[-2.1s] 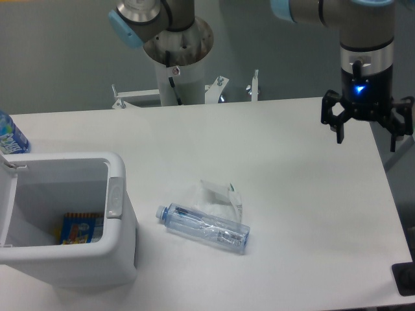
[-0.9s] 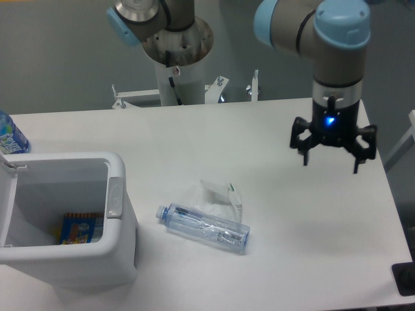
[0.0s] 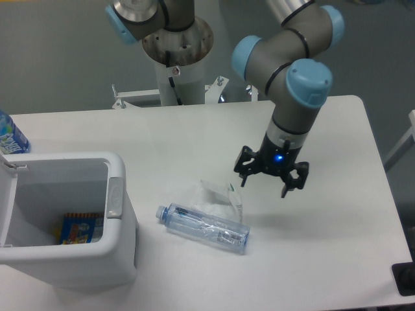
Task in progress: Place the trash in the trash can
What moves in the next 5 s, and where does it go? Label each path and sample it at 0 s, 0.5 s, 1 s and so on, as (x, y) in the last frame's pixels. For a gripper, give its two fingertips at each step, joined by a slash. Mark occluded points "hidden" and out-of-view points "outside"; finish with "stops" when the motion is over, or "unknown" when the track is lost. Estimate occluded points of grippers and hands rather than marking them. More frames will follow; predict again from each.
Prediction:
crumpled white plastic wrapper: (219, 200) (219, 200) (219, 200) (219, 200) (219, 201) (220, 201) (221, 189) (228, 163) (229, 163) (209, 168) (183, 173)
gripper: (282, 194)/(244, 184) (243, 194)/(209, 183) (235, 185)/(200, 183) (232, 186)/(198, 188) (229, 188)/(204, 190) (226, 186)/(219, 187) (233, 169)/(231, 169) (244, 144)/(243, 143) (245, 142)/(243, 141) (243, 147)/(240, 147) (220, 155)/(218, 155)

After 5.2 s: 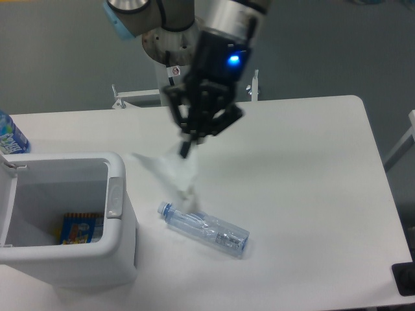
crumpled white plastic wrapper: (172, 176) (99, 181) (43, 189) (45, 202) (66, 216) (84, 228) stops
gripper: (186, 157)/(183, 157) (88, 155)/(85, 154) (69, 168)/(65, 166) (73, 184)/(70, 182) (72, 189)/(67, 186) (90, 190)/(45, 169) (112, 189)/(59, 173) (185, 199)/(131, 198) (251, 199)/(212, 217) (257, 217)/(228, 241) (263, 223)/(239, 249)

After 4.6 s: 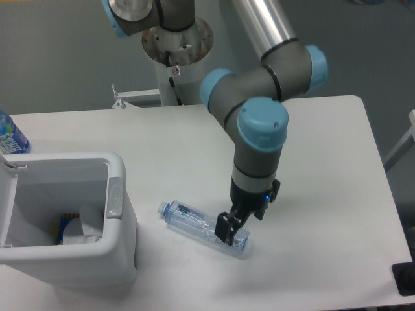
clear plastic bottle: (205, 228) (205, 228) (205, 228) (205, 227) (205, 226) (206, 224) (208, 220) (213, 221) (219, 223) (224, 225) (252, 227)
gripper: (257, 217)/(229, 241) (263, 223)/(239, 250) (257, 225)/(235, 252) (246, 227)/(225, 252) (245, 227)/(223, 253) (242, 230)/(225, 250) (241, 232)/(226, 249) (242, 234)/(228, 250) (245, 234)/(230, 250) (258, 240)/(243, 257) (293, 236)/(276, 256)

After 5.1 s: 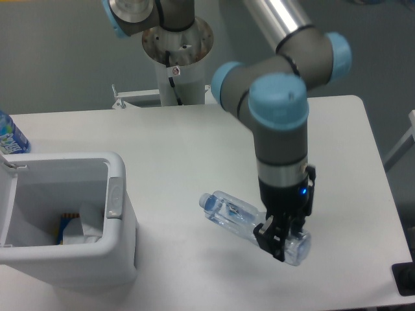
clear plastic bottle: (255, 227) (257, 222) (216, 215) (158, 211) (101, 211) (70, 216) (64, 219) (64, 220) (65, 216) (67, 211) (66, 209)
gripper: (297, 237)/(280, 257) (302, 233)/(277, 249) (257, 230)/(220, 239) (198, 227)/(156, 233) (118, 229)/(76, 231) (82, 233)/(40, 233) (78, 240)/(37, 240) (77, 241)/(40, 237) (69, 238)/(32, 232) (74, 233)/(16, 223) (82, 230)/(20, 221)

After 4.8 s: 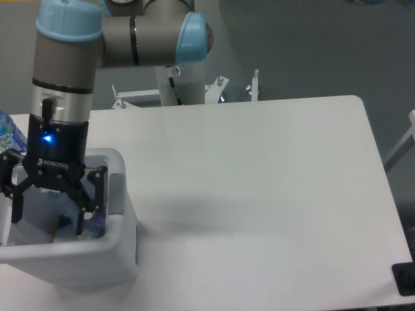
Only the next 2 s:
clear plastic bottle: (68, 209) (62, 209) (58, 209) stops
gripper: (76, 233)/(17, 222) (149, 225)/(83, 222) (274, 194)/(213, 201) (322, 160)/(265, 163) (342, 118)/(290, 112)

